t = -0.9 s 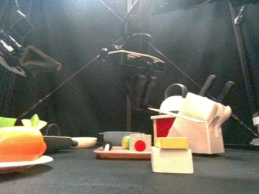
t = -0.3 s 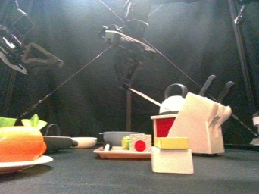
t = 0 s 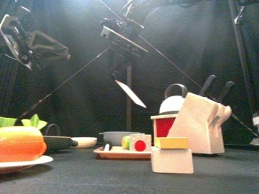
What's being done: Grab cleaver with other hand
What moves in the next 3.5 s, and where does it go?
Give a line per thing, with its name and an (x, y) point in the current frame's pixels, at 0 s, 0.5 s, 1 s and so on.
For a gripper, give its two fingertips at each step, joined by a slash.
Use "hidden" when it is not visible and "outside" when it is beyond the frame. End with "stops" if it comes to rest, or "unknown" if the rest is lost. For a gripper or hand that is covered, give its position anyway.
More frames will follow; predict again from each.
toy cleaver with white blade: (129, 92) (113, 78) (105, 71) (106, 73) (104, 75) (104, 76) (104, 74) (99, 70)
left gripper: (68, 49)/(70, 58) (86, 51)/(83, 66) (98, 60)/(91, 75) (103, 72)/(97, 81) (105, 78)/(103, 82) (104, 81)/(103, 83) (100, 78)/(99, 81) (91, 70)/(90, 72)
right gripper: (111, 77)/(116, 79) (103, 61)/(107, 62) (99, 55)/(103, 56) (100, 56)/(104, 57) (99, 59)/(103, 60) (99, 59)/(103, 60) (102, 58)/(107, 59) (107, 55)/(115, 56)

